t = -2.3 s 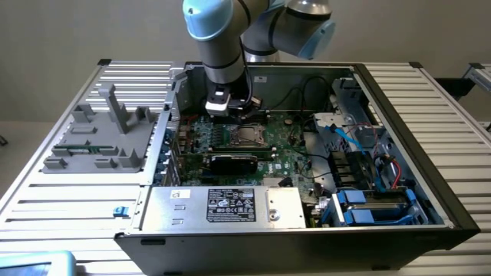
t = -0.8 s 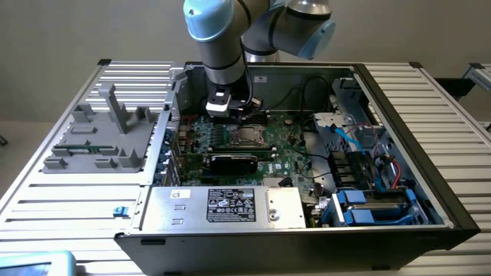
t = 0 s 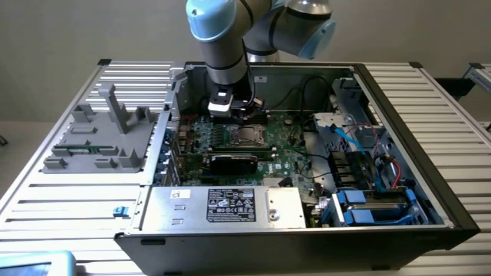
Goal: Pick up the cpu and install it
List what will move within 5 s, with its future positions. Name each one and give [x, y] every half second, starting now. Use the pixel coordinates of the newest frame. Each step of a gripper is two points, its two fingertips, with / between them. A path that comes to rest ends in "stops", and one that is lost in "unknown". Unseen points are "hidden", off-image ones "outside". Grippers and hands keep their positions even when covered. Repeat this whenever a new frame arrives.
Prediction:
gripper: [243, 123]/[243, 123] [245, 123]/[245, 123] [247, 123]/[247, 123] [249, 123]/[250, 123] [251, 123]/[252, 123] stops

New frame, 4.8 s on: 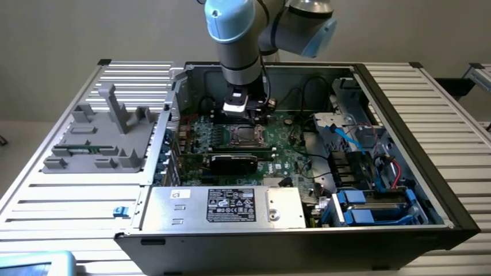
gripper: [253, 123]/[254, 123] [253, 123]/[254, 123] [253, 120]/[254, 120] [254, 115]/[254, 115] [254, 111]/[254, 111] [251, 111]/[252, 111] [249, 112]/[249, 112] [246, 113]/[246, 113] stops

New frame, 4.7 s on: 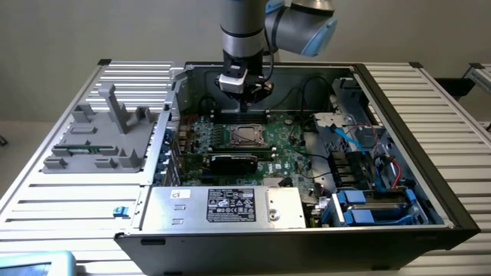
gripper: [244, 110]/[244, 110] [245, 111]/[245, 111] [245, 112]/[245, 112] [245, 112]/[245, 112] [245, 112]/[245, 112] [245, 113]/[245, 113] [245, 115]/[246, 116] [245, 117]/[246, 117] [245, 120]/[245, 120] [244, 121]/[245, 121] [240, 123]/[241, 123]

